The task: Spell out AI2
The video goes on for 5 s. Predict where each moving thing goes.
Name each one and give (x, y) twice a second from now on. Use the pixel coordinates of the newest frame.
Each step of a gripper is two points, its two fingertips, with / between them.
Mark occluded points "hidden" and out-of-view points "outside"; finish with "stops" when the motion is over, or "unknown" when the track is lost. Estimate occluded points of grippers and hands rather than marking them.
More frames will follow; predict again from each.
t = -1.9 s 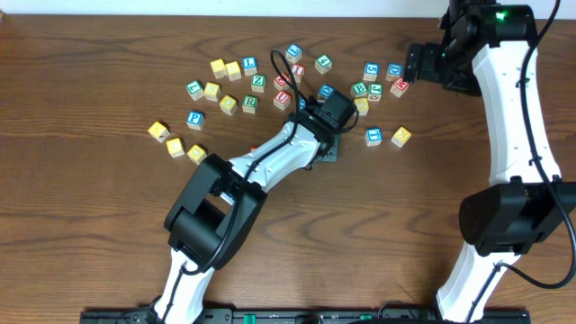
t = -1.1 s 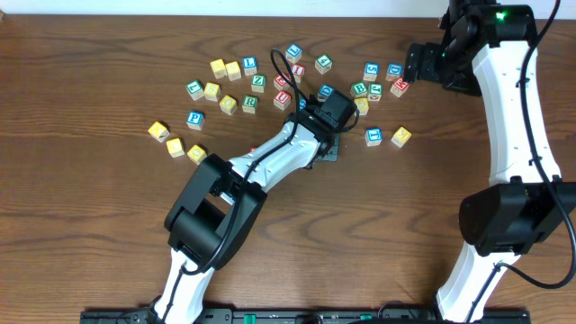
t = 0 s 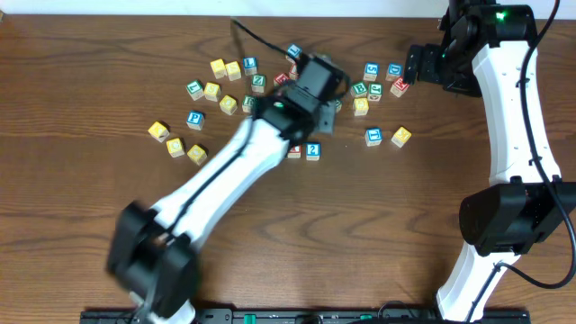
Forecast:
red A block: hidden (257, 156) (257, 156) (257, 156) (257, 156) (260, 156) (267, 158) (273, 159) hidden hidden hidden
robot's left gripper: (302, 100)/(326, 103) (208, 112)/(229, 110) (209, 144)/(216, 143) (228, 146)/(230, 146) (235, 149)/(236, 149) (250, 149)/(251, 149) (256, 151)/(257, 151) (266, 149)/(267, 149) (259, 160)/(260, 160) (273, 169)/(274, 169) (273, 173)/(274, 173)
robot's right gripper: (408, 79)/(455, 88) (386, 98)/(420, 102) (356, 130)/(361, 130) (343, 139)/(349, 139) (341, 141)/(345, 141) (338, 144)/(341, 144) (331, 147)/(334, 147) stops

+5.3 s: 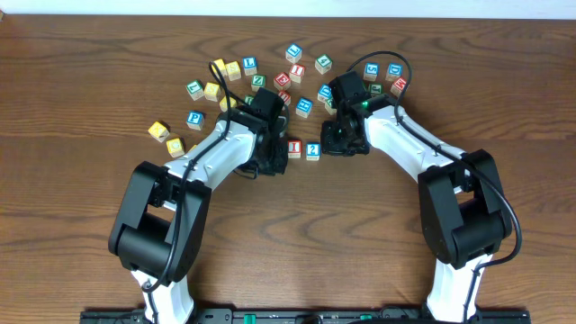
robot's left gripper: (275, 167)/(276, 167) (279, 158)/(280, 159) (279, 158)/(281, 159) (279, 156)/(281, 156) (260, 134)/(261, 135) (257, 137)/(258, 137) (263, 141)/(264, 141) (272, 144)/(274, 144) (271, 144)/(272, 144) (259, 130)/(260, 130) (227, 113)/(229, 113)
robot's right gripper: (331, 148)/(332, 148) (331, 148)/(332, 148) (331, 148)/(332, 148) (329, 150)/(329, 150) (321, 152)/(321, 152) (316, 149)/(316, 149) (315, 149)/(315, 149) (315, 149)/(315, 149) (315, 149)/(315, 149) (311, 132)/(313, 132) (294, 123)/(294, 123)

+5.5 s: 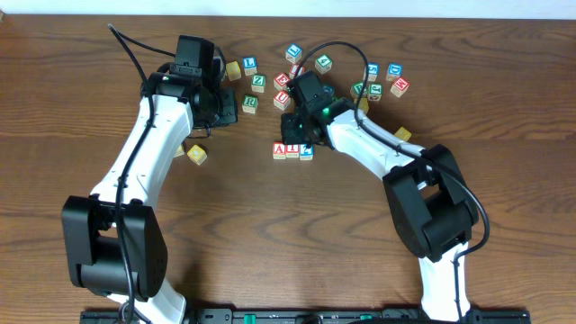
robot's right gripper: (290, 133)/(290, 133) (287, 137)/(287, 137) (288, 139)/(288, 139) (287, 134)/(287, 134) (278, 132)/(278, 132) (275, 138)/(275, 138) (276, 139)/(276, 139) (268, 136)/(268, 136) (264, 149)/(264, 149) (267, 150)/(267, 150) (266, 145)/(266, 145)

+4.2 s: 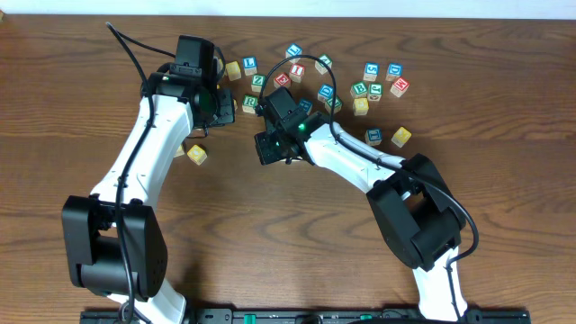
robot's left gripper: (219, 113)/(221, 113) (219, 113)/(221, 113) (219, 113)/(221, 113) (183, 96)/(192, 94) (143, 90)/(171, 84) (131, 97)/(184, 86) stops
robot's right gripper: (265, 150)/(265, 150) (268, 150)/(268, 150) (273, 130)/(273, 130) (383, 94)/(391, 95) (447, 105)/(500, 117) (472, 125)/(533, 139) (470, 130)/(531, 145) (451, 133)/(513, 139) (440, 157)/(498, 159) (417, 175)/(469, 172) (404, 186)/(452, 181)

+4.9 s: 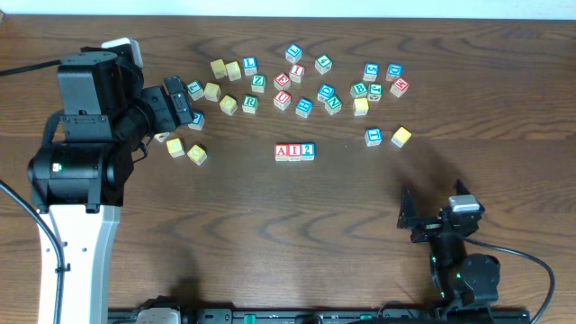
robot's left gripper: (131, 97)/(184, 86) (131, 97)/(184, 86) (131, 97)/(184, 86) (125, 102)/(178, 91) (121, 150)/(177, 147) (134, 184)/(185, 180) (139, 185)/(188, 181) stops

